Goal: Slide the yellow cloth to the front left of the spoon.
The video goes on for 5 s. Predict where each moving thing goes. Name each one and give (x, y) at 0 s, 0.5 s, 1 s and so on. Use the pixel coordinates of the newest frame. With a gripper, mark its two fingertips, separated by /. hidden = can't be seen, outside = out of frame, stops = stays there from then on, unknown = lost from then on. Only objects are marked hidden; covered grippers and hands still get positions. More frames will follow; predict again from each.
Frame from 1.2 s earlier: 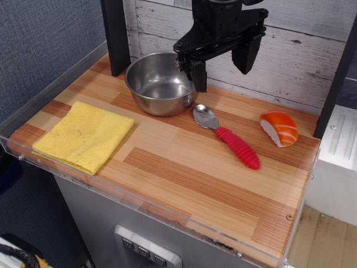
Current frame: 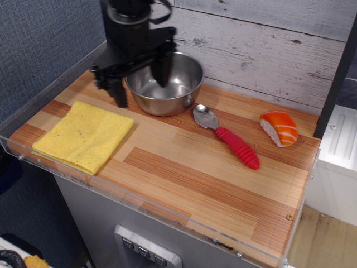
yellow cloth: (84, 137) (84, 137) (84, 137) (84, 137) (84, 137) (84, 137) (94, 137) (127, 140) (164, 147) (200, 157) (227, 171)
spoon with red handle: (227, 137) (227, 137) (227, 137) (227, 137) (227, 137) (227, 137) (227, 137) (227, 137) (229, 137) (253, 147) (283, 164)
salmon sushi toy: (279, 128) (279, 128) (279, 128) (279, 128) (279, 128) (279, 128) (279, 128) (279, 128) (279, 128) (283, 129) (295, 130)
black robot gripper: (123, 107)/(163, 86) (105, 118)/(141, 96) (86, 130)/(118, 106) (70, 140)/(99, 115) (69, 147)/(96, 122) (75, 152)/(101, 128) (86, 152)/(111, 127) (119, 155)/(143, 129) (155, 161)/(182, 137) (192, 174)/(223, 153) (220, 190)/(255, 170)

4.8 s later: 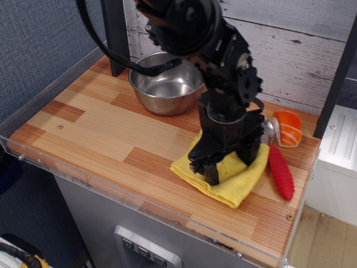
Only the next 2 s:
yellow cloth: (221, 165) (226, 174) (224, 177) stops
spoon with red handle: (276, 157) (283, 164) stops
salmon sushi toy: (287, 129) (295, 130) stops
black robot gripper: (214, 184)/(248, 165) (218, 181)/(253, 160) (215, 166)/(250, 144) (224, 123)/(260, 100) (226, 112)/(263, 87)

